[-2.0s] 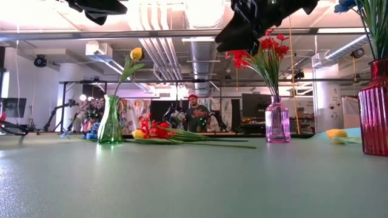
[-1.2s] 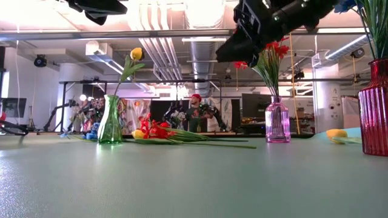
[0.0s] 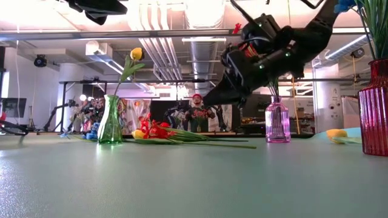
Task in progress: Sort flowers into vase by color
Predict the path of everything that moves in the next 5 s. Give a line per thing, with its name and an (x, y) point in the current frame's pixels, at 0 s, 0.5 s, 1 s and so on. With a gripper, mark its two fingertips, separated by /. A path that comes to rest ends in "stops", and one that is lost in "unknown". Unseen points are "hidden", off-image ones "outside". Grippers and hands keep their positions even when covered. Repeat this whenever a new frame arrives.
yellow tulip: (179, 142) (179, 142) (179, 142) (180, 142) (171, 142) (165, 141) (166, 140) (168, 141) (171, 142) (171, 142) (170, 125)
red flower bunch: (173, 133) (173, 133) (173, 133) (173, 133) (163, 133) (157, 134) stops
blue flower bunch: (100, 134) (100, 134) (100, 134) (100, 134) (121, 134) (135, 134) stops
robot's right gripper: (205, 96)/(205, 99) (206, 117)/(207, 119) (208, 130)/(210, 133) (216, 151)/(216, 151) (220, 145)/(220, 145) (212, 113)/(212, 113) (218, 103)/(218, 104) (223, 109)/(223, 110) (203, 111)/(203, 114) (188, 132)/(189, 134) (186, 143)/(186, 143)

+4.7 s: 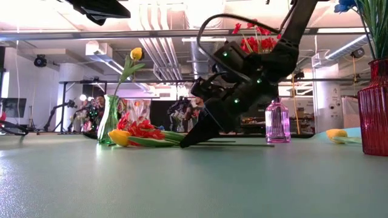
yellow tulip: (171, 142) (169, 114) (171, 85) (181, 58) (191, 31) (197, 13) (195, 15) (194, 12) (145, 17) (106, 23) (112, 32)
robot's left gripper: (130, 17)/(130, 17) (130, 18)/(130, 18) (129, 3)/(129, 3) (132, 9)/(132, 9) outside outside outside outside (164, 11)/(164, 11) (119, 10)/(119, 10) (129, 27)/(129, 27)
robot's right gripper: (182, 139)/(184, 140) (187, 135)/(187, 135) (182, 71)/(182, 71) (180, 44)/(180, 45) (183, 25)/(183, 26) outside outside outside (182, 5)/(184, 16) stops

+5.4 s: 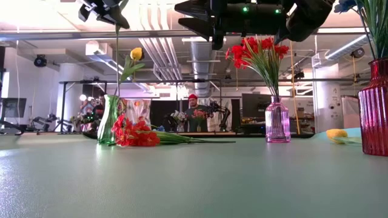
yellow tulip: (118, 35) (116, 37) (114, 39) (114, 45) (114, 54) (115, 63) (117, 66) (119, 64) (116, 64) (114, 63) (113, 62)
yellow tulip: (124, 79) (113, 75) (101, 72) (96, 71) stops
robot's left gripper: (129, 28)/(129, 28) (127, 32)/(127, 32) (125, 35)/(125, 35) (123, 39)/(123, 39) (121, 39)/(126, 39) (120, 29)/(129, 27) (119, 13)/(127, 9) (115, 8)/outside (99, 8)/outside (81, 19)/(81, 7) (86, 21)/(87, 12)
robot's right gripper: (181, 6)/(183, 19) (181, 6)/(183, 19) (181, 6)/(183, 19) (181, 7)/(183, 20) (180, 8)/(183, 21) (179, 16)/(182, 28) (177, 33)/(181, 41) (177, 40)/(181, 46) (165, 75)/(170, 77) (163, 94)/(168, 94) (169, 103)/(174, 103)

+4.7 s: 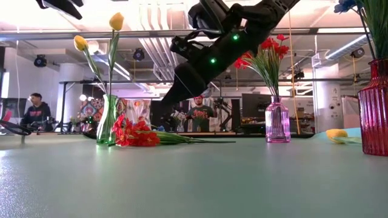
red flower bunch: (155, 135) (155, 135) (155, 135) (155, 135) (154, 135) (155, 124) (171, 69) (209, 19) (240, 19) (262, 21) (275, 21)
robot's left gripper: (82, 20)/(82, 9) (89, 21)/(90, 12) (96, 20)/(97, 11) (100, 19)/(102, 10) (102, 18)/(104, 10) (106, 19)/(109, 12) (109, 18)/(112, 12) (140, 9)/(140, 4) (159, 3)/outside (156, 3)/outside (157, 7)/(158, 1)
robot's right gripper: (164, 96)/(170, 96) (174, 110)/(179, 110) (174, 111)/(180, 110) (168, 135)/(175, 131) (166, 145)/(172, 142) (172, 137)/(172, 137) (181, 67)/(181, 68) (208, 24)/(208, 25) (231, 6)/(232, 6) (257, 8)/(257, 9) (273, 29)/(273, 29)

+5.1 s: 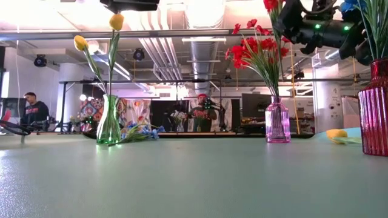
red flower bunch: (278, 21) (275, 13) (256, 12) (256, 11) (256, 10) (255, 9) (252, 11) (253, 14) (254, 15) (257, 16) (275, 15)
robot's left gripper: (157, 9)/(159, 4) (155, 21)/(159, 21) (191, 6)/outside (238, 11)/(243, 2) (262, 18)/(265, 11) (263, 21)/(263, 21) (261, 33)/(261, 33) (261, 35)/(261, 35) (260, 38)/(260, 38) (257, 40)/(259, 36) (246, 38)/(248, 30)
robot's right gripper: (273, 30)/(273, 30) (273, 1)/(273, 2) outside outside outside outside outside outside/(251, 7) (250, 4)/(250, 8) (251, 8)/(251, 9) (271, 13)/(271, 13)

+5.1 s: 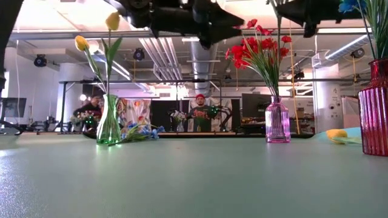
red flower bunch: (279, 15) (284, 16) (284, 17) (286, 19) (291, 21) (295, 24) (290, 27) (285, 30) stops
robot's left gripper: (242, 33)/(244, 24) outside outside outside outside outside outside outside outside stops
robot's right gripper: (275, 15)/(275, 15) (279, 27)/(279, 28) (280, 31)/(280, 31) (282, 22)/(282, 22) (290, 36)/(291, 36) (285, 42)/(285, 42) (276, 53)/(276, 54) stops

